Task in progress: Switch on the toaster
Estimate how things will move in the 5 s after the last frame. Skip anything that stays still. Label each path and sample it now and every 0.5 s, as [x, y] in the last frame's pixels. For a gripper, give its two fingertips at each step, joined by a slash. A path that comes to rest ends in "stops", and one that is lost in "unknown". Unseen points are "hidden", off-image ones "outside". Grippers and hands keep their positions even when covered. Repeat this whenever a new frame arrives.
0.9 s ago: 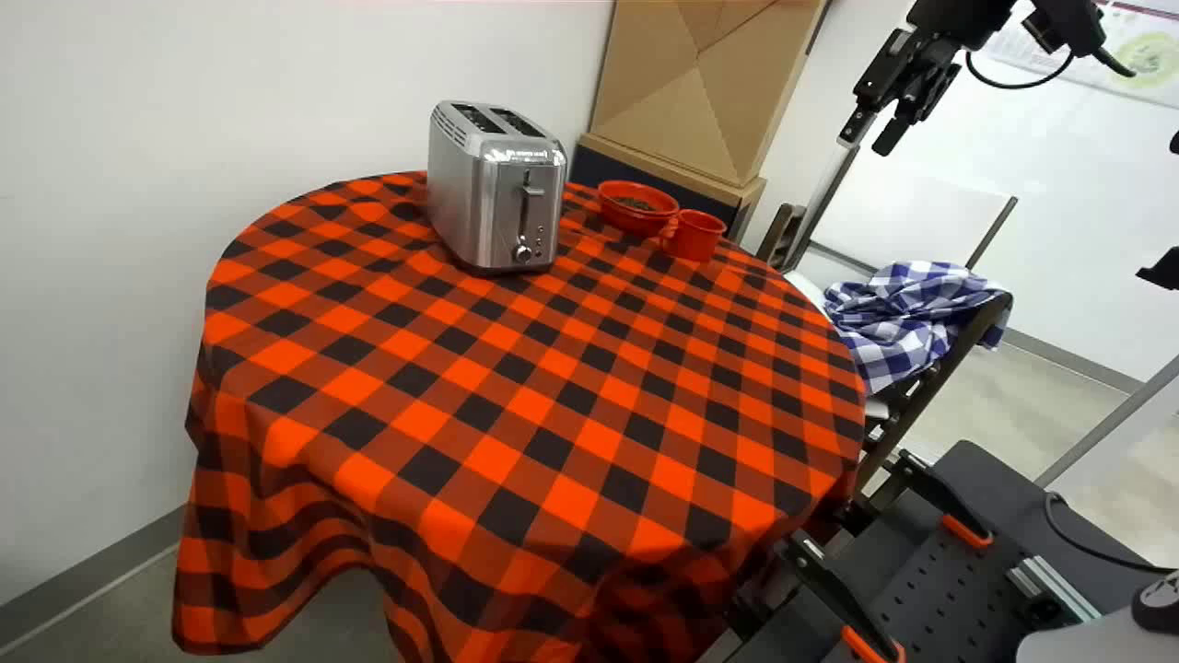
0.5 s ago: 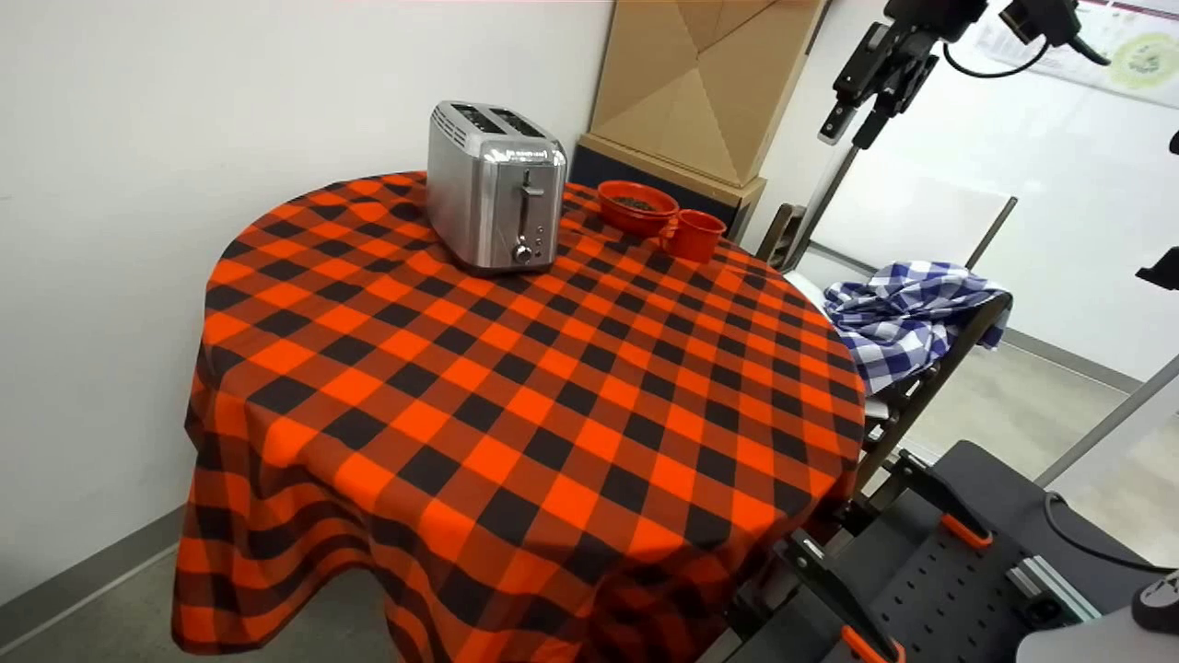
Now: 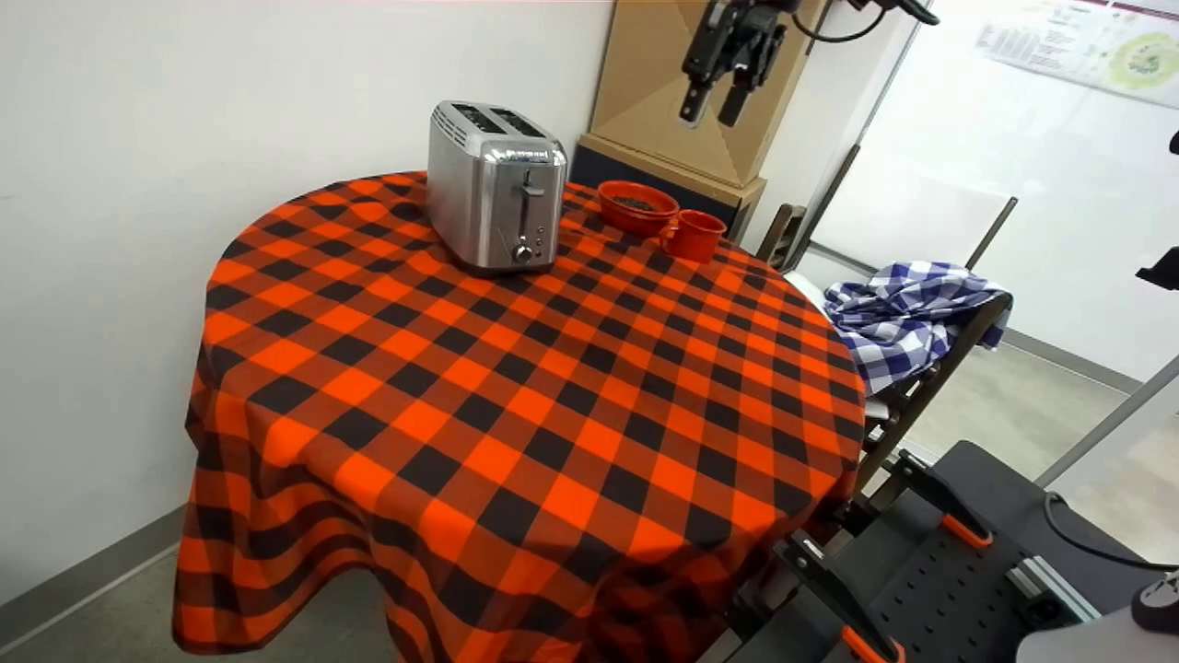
toaster lever: [532, 192] [532, 192] [532, 192] [532, 192] [532, 194] [530, 213] [527, 226] stops
gripper: [724, 123]/[688, 126] [635, 162]/[597, 166] [569, 194]/[555, 195] [534, 171]/[534, 171] [536, 182]/[535, 182] [532, 197]/[532, 198] [529, 227]/[529, 228] [531, 228]/[519, 234] [578, 244]/[548, 260] [681, 229]/[643, 247] [724, 205]/[681, 217]

